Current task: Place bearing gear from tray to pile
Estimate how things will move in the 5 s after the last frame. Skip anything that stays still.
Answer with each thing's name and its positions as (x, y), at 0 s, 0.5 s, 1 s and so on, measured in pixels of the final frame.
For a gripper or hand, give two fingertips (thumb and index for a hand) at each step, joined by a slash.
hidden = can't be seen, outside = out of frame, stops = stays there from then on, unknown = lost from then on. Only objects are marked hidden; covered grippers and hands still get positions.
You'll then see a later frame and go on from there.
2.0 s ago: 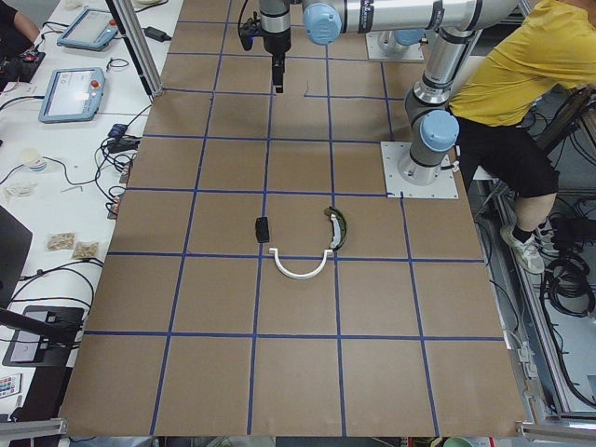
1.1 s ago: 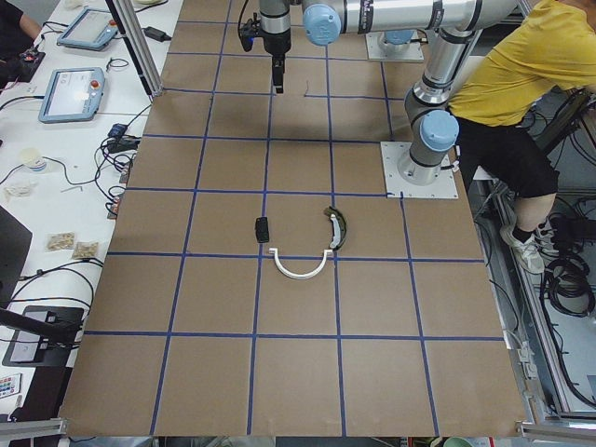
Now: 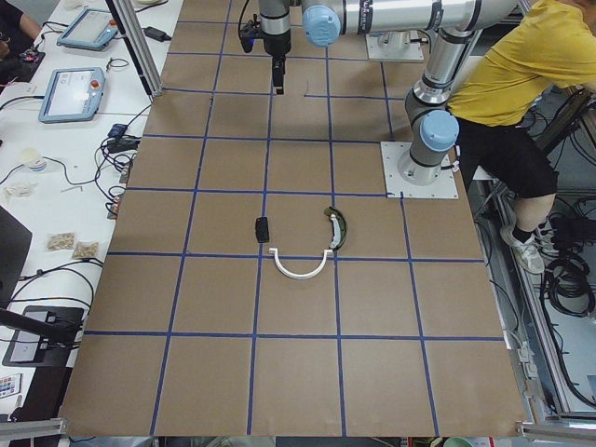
green-handled reacher tool: hidden hidden hidden hidden hidden hidden hidden (565, 210) (525, 236) (508, 245) (507, 242)
hand on the left: outside outside outside outside outside outside outside (555, 117)/(560, 128) (521, 176)/(527, 187) (506, 197)/(513, 208) (506, 191)/(513, 202)
hand on the right: outside outside outside outside outside outside outside (544, 82)/(550, 88) (509, 140)/(507, 145) (493, 163)/(488, 168) (492, 163)/(484, 168)
robot's right gripper: outside outside outside outside outside outside outside outside (270, 22)/(270, 19) (289, 85)/(289, 81) (296, 102)/(295, 98)

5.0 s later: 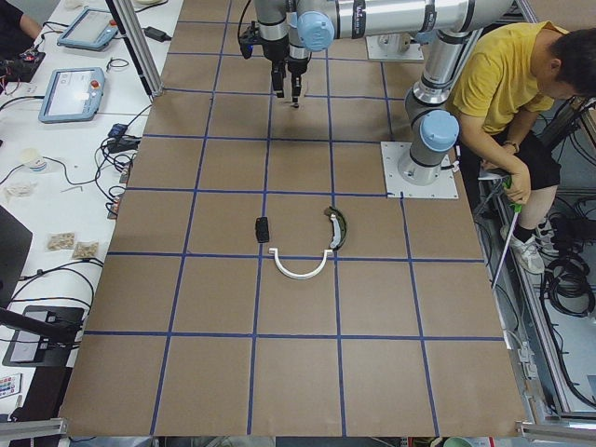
small black bearing gear: (296, 105) (296, 105) (296, 105) (296, 105) (296, 105) (296, 105) (285, 109) (272, 112) (269, 156) (276, 199) (285, 232)
green-handled reacher tool: (507, 242) (493, 234) (506, 241) (521, 250) stops
hand on the left: (506, 191)/(513, 202) (500, 180)/(493, 193) stops
hand on the right: (492, 163)/(484, 168) (498, 172)/(500, 180) stops
robot's left gripper: (282, 98)/(283, 79) (280, 104)/(283, 86) (281, 97)/(285, 82) (287, 105)/(293, 90) (292, 111)/(298, 97) (294, 112)/(298, 103) (295, 109)/(297, 105) (277, 111)/(279, 107) (264, 155)/(266, 150) (279, 214)/(280, 208) (286, 233)/(287, 226)
robot's right gripper: (296, 102)/(295, 98) (277, 64)/(277, 52) (276, 5)/outside outside outside outside outside outside outside outside outside

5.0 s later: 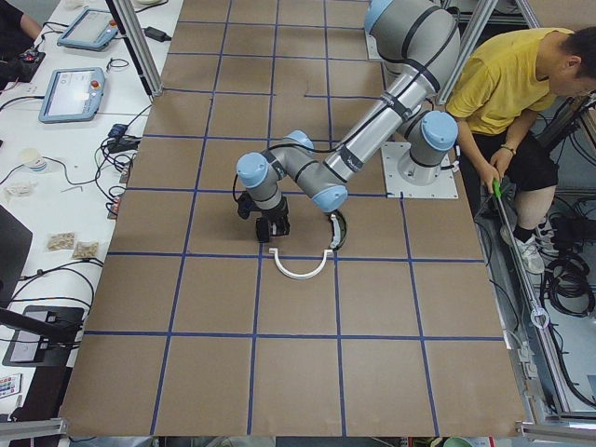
green-handled reacher tool: (517, 250) (517, 251) (517, 253) (517, 255) (522, 267) (531, 290) (540, 313) (546, 318) (552, 318) (556, 317) (544, 296)
hand on the left: (499, 181)/(492, 194) (499, 182)/(492, 195) (499, 183)/(492, 195) (499, 182)/(491, 195) (504, 191)/(495, 204) (513, 212)/(505, 224) (522, 232)/(515, 243) (533, 239)/(525, 248) (544, 242)/(535, 248) (553, 243)/(543, 246) (534, 223)/(524, 227)
robot's left gripper: (286, 233)/(287, 227) (286, 238)/(287, 232) (286, 242)/(289, 227) (276, 240)/(281, 216) (258, 204)/(266, 183) (257, 147)/(262, 129) (269, 112)/(273, 96) (281, 109)/(284, 94) (287, 117)/(290, 101) (289, 119)/(291, 105) (290, 116)/(292, 110)
robot's right gripper: outside (267, 45)/(268, 42) (284, 100)/(286, 97) (289, 109)/(291, 103) (275, 53)/(278, 40) outside outside outside stops

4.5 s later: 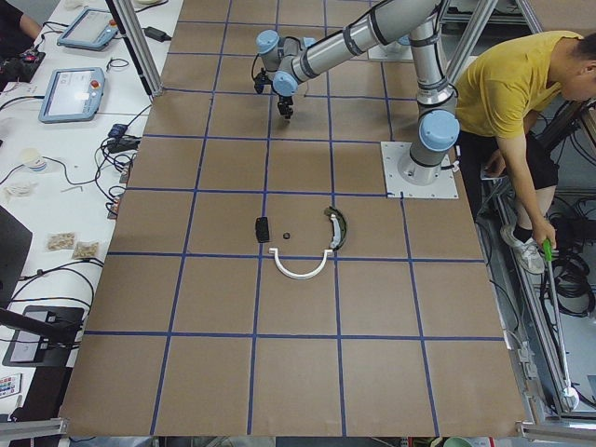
small black bearing gear: (291, 111) (286, 113) (282, 114) (276, 125) (267, 158) (274, 188) (281, 216) (284, 221) (286, 225) stops
green-handled reacher tool: (557, 318) (545, 297) (533, 276) (523, 259) (517, 256) stops
hand on the left: (554, 245)/(544, 248) (535, 225)/(526, 229) (516, 204)/(507, 210) (502, 190)/(493, 196) (499, 190)/(488, 194) (500, 188)/(491, 195) stops
robot's left gripper: (289, 119)/(291, 104) (290, 117)/(292, 109) (289, 115)/(290, 111) (275, 125)/(276, 121) (268, 165)/(269, 160) (277, 204)/(278, 199) (283, 219)/(285, 213) (287, 224)/(288, 218) (287, 227)/(288, 222) (288, 231)/(289, 225) (285, 237)/(289, 218)

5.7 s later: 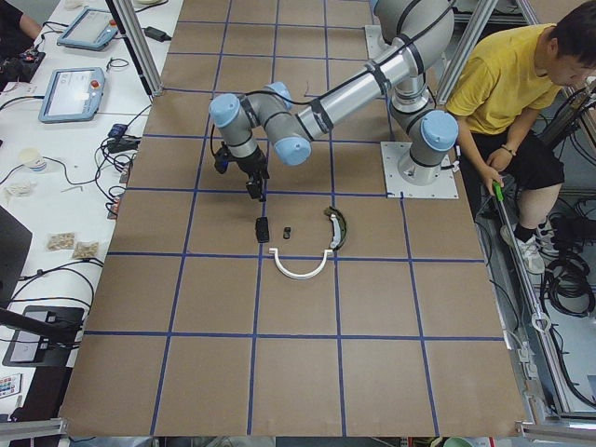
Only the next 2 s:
green-handled reacher tool: (518, 253) (531, 243) (544, 233) (550, 226) (551, 221)
hand on the left: (502, 184)/(494, 195) (502, 180)/(492, 189) (503, 176)/(491, 184) stops
robot's left gripper: (265, 202)/(268, 181) (259, 135)/(263, 117) (280, 94)/(284, 76) (285, 79)/(288, 60) (286, 81)/(290, 61)

